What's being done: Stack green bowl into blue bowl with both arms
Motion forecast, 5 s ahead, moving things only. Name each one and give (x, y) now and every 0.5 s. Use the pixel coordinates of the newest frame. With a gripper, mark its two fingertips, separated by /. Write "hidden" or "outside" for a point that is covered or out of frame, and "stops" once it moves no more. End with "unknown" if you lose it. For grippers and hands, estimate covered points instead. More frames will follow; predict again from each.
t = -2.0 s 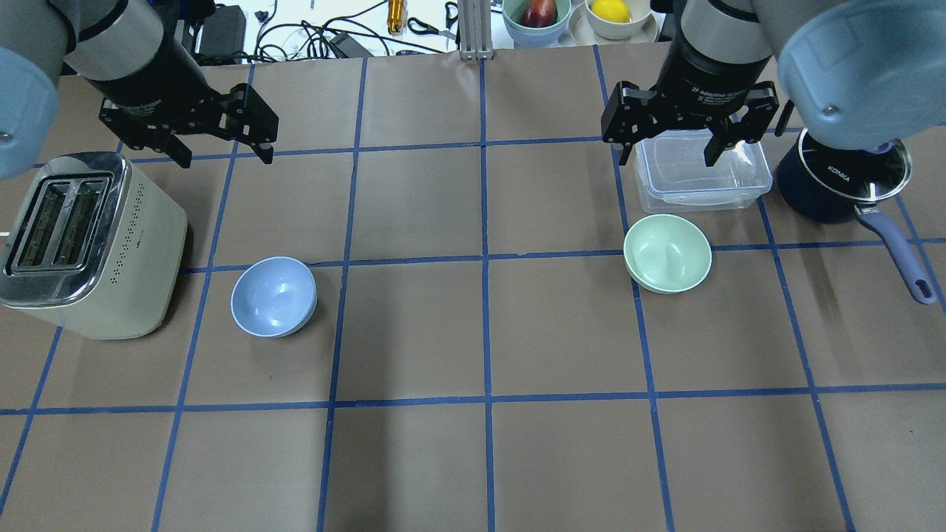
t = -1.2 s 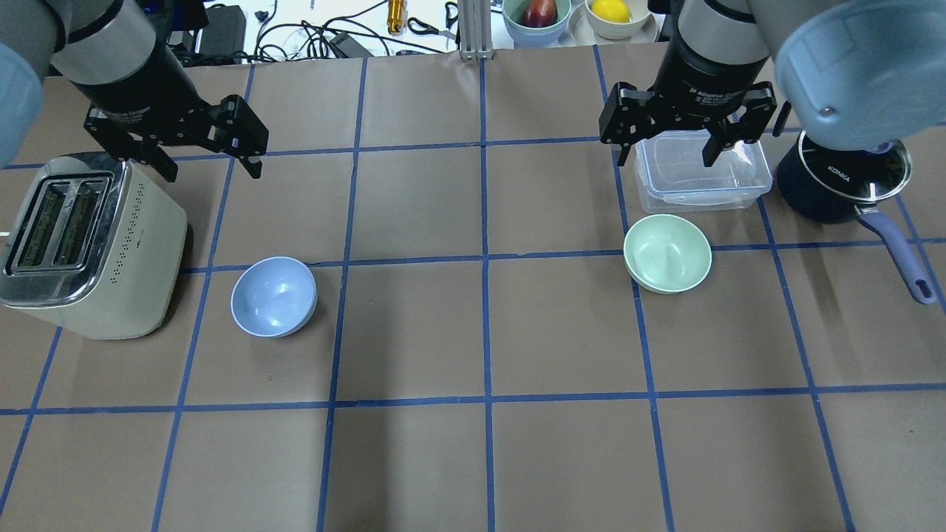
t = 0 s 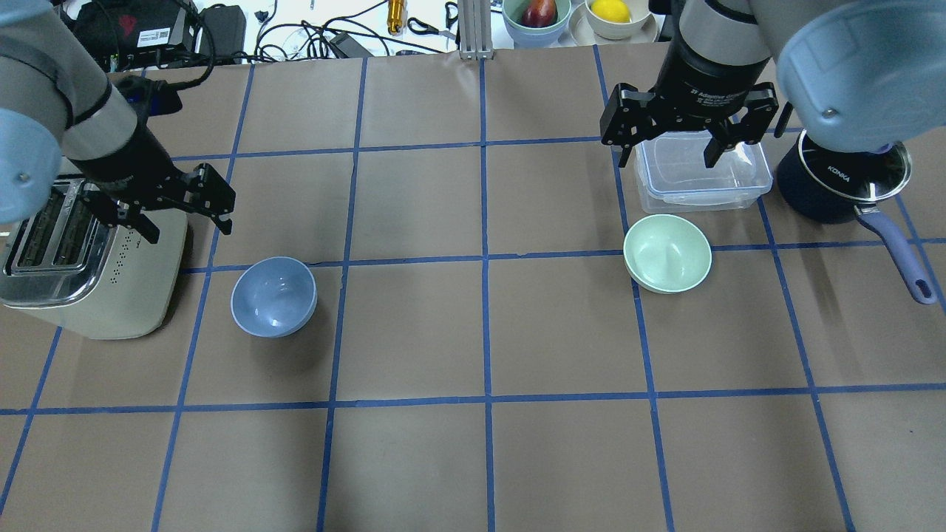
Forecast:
blue bowl: (273, 297) (273, 297) (273, 297) (283, 295) (314, 272) (388, 245) (463, 219) (477, 227) stops
robot's left gripper: (161, 237)/(228, 229) (208, 293)/(264, 285) (221, 306)/(268, 299) (244, 308)/(252, 307) (274, 275)/(277, 274) (372, 231)/(374, 230) (430, 233)/(432, 232) (446, 247)/(449, 245) (367, 204)/(412, 192) (210, 163)/(277, 159) (159, 156)/(238, 148)
robot's right gripper: (623, 160)/(703, 161) (623, 160)/(702, 161) (622, 160)/(702, 161) (623, 160)/(702, 161) (623, 159)/(702, 160) (622, 161)/(702, 161) (623, 162)/(702, 163) (623, 165)/(702, 166) (619, 211)/(691, 210) (606, 278)/(665, 276) (597, 267)/(646, 264)

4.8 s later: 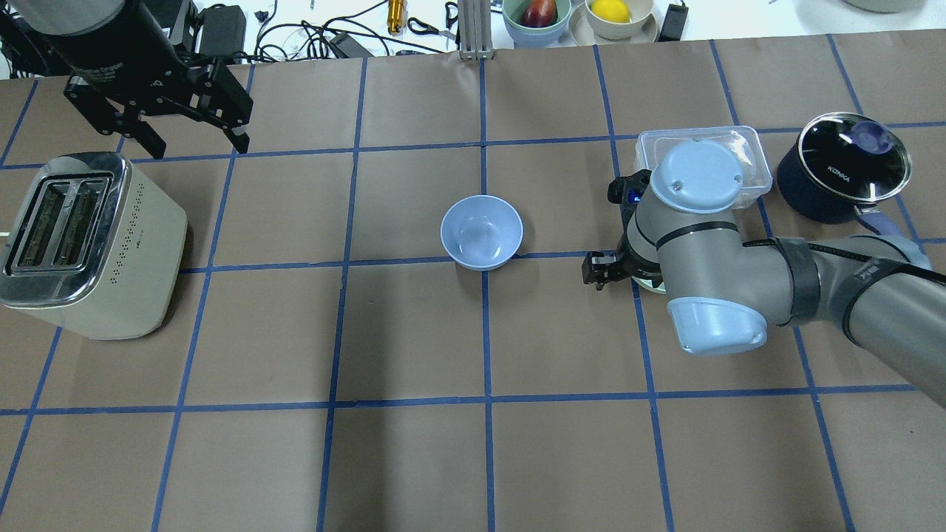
green bowl: (667, 254) (667, 254) (667, 254) (667, 254) (622, 227) (538, 216) (485, 224) stops
robot's left gripper: (167, 154)/(244, 148) (160, 153)/(239, 145) (165, 134)/(242, 126) (170, 140)/(247, 132) (175, 143)/(251, 134) stops
robot's right gripper: (601, 281)/(653, 279) (597, 260)/(645, 255) (608, 266)/(649, 261) (625, 264)/(629, 263) (590, 232)/(592, 231) (491, 209)/(493, 209) (450, 228)/(452, 228) (439, 221)/(468, 220) (498, 168)/(562, 164) (653, 149)/(730, 139) (691, 155)/(771, 144)

